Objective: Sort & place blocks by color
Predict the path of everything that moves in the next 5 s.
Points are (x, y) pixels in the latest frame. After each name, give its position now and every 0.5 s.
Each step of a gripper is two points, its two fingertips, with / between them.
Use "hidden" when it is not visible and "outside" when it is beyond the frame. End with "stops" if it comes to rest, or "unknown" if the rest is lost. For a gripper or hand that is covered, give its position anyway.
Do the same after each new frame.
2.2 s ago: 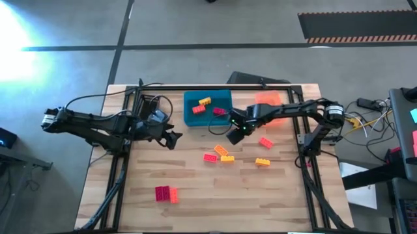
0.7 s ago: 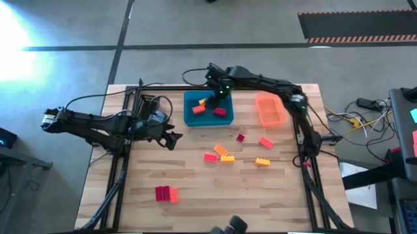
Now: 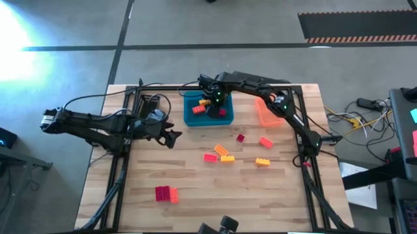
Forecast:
magenta rectangular block: (220, 112) (220, 112) (238, 108) (257, 105) (268, 105) (267, 110) stops
robot's left gripper: (174, 126)/(181, 132) (171, 120)/(179, 126) (171, 120)/(178, 126) (171, 120)/(178, 126) (171, 119)/(179, 126) (191, 119)/(198, 127) (201, 110)/(204, 117) (198, 102)/(200, 109) (197, 108)/(200, 114) stops
robot's right gripper: (215, 113)/(219, 107) (216, 114)/(218, 109) (217, 111)/(219, 107) (251, 94)/(255, 91) (264, 105)/(270, 104) (260, 99)/(266, 98) (259, 96)/(265, 95) (258, 98)/(264, 95) (255, 99)/(261, 96) stops

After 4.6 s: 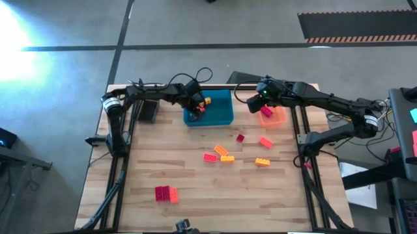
coral red block: (199, 109) (199, 109) hidden hidden (148, 105) hidden hidden hidden hidden hidden hidden
robot's left gripper: (197, 108)/(200, 114) (197, 109)/(200, 114) (198, 106)/(200, 110) (158, 97)/(162, 99) (145, 105)/(154, 106) (159, 102)/(167, 104) (177, 100)/(182, 104) (183, 98)/(186, 101) stops
robot's right gripper: (255, 99)/(261, 96) (254, 100)/(260, 97) (254, 100)/(260, 97) (254, 100)/(260, 97) (253, 101)/(259, 99) (245, 117)/(250, 116) (240, 135)/(246, 134) (234, 140)/(243, 135) (237, 140)/(244, 133) (240, 141)/(244, 137) (238, 136)/(241, 133)

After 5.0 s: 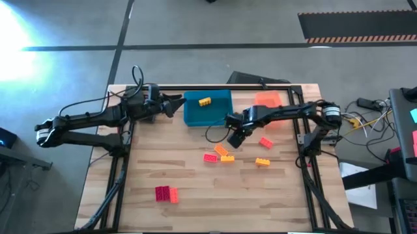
robot's left gripper: (182, 97)/(186, 99) (183, 97)/(187, 99) (187, 104)/(190, 106) (175, 147)/(181, 150) (150, 191)/(149, 201) (155, 194)/(155, 195) (154, 184)/(154, 184) (148, 180)/(148, 180) (143, 174)/(146, 174) stops
robot's right gripper: (238, 136)/(241, 133) (259, 103)/(263, 102) (262, 100)/(270, 99) (256, 90)/(264, 89) (253, 92)/(262, 91) stops

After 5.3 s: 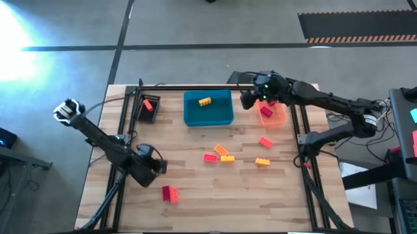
magenta rectangular block: hidden (168, 127) (171, 124) (180, 121) (185, 118) (189, 114) (193, 115) (190, 114) (211, 102) (268, 104) hidden
robot's left gripper: (158, 164)/(162, 165) (170, 128)/(171, 131) (173, 120)/(173, 124) (184, 118)/(182, 122) (187, 116)/(186, 119) (191, 110)/(191, 116) (195, 112)/(194, 118) (193, 110)/(193, 118) (188, 111)/(188, 120) (187, 114)/(188, 122) (191, 119)/(192, 126)
robot's right gripper: (243, 93)/(250, 89) (214, 108)/(217, 95) (200, 107)/(202, 94) (196, 116)/(196, 99) (199, 125)/(197, 105) (198, 127)/(198, 111) (195, 126)/(196, 112) (195, 121)/(196, 115) (214, 109)/(216, 104) (266, 107)/(270, 105) (263, 106)/(272, 102)

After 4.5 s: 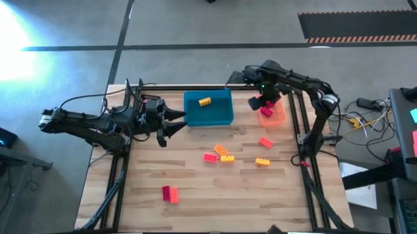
orange-yellow block: (221, 150) (221, 150) (221, 150) (221, 150) (221, 150) (221, 151) (221, 151) (221, 152) (220, 152) (214, 139) (203, 108)
robot's left gripper: (187, 114)/(188, 122) (191, 119)/(192, 126) (197, 153)/(200, 159) (208, 151)/(210, 159) (216, 141)/(214, 149) (222, 144)/(219, 151) (222, 144)/(220, 152) (221, 147)/(219, 155) (218, 148)/(215, 156) (217, 144)/(216, 149) (203, 108)/(205, 112)
robot's right gripper: (266, 107)/(270, 105) (263, 106)/(272, 102) (246, 102)/(253, 98) (249, 101)/(255, 96) stops

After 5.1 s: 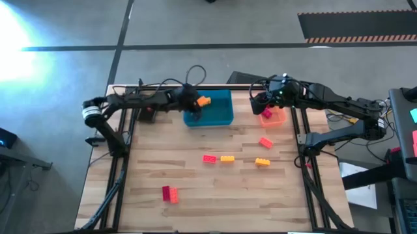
orange-yellow block: (201, 101) hidden hidden (193, 110) (193, 109) (194, 112) (195, 114) (195, 114) hidden hidden (195, 114)
coral red block: (266, 142) (266, 142) (266, 142) (266, 142) (266, 142) hidden hidden (220, 115) stops
robot's left gripper: (197, 104)/(200, 107) (193, 104)/(196, 109) (195, 103)/(199, 108) (196, 111)/(200, 117) (197, 107)/(201, 112) (200, 102)/(204, 106) (202, 99)/(205, 103) (206, 96)/(207, 101) (207, 100)/(209, 106) (219, 108)/(220, 117) (208, 108)/(208, 119)
robot's right gripper: (251, 99)/(257, 95) (249, 103)/(255, 101) (242, 122)/(250, 120) (260, 144)/(268, 139) (263, 148)/(270, 141) (262, 146)/(265, 142) (246, 139)/(249, 136) (220, 117)/(220, 113) stops

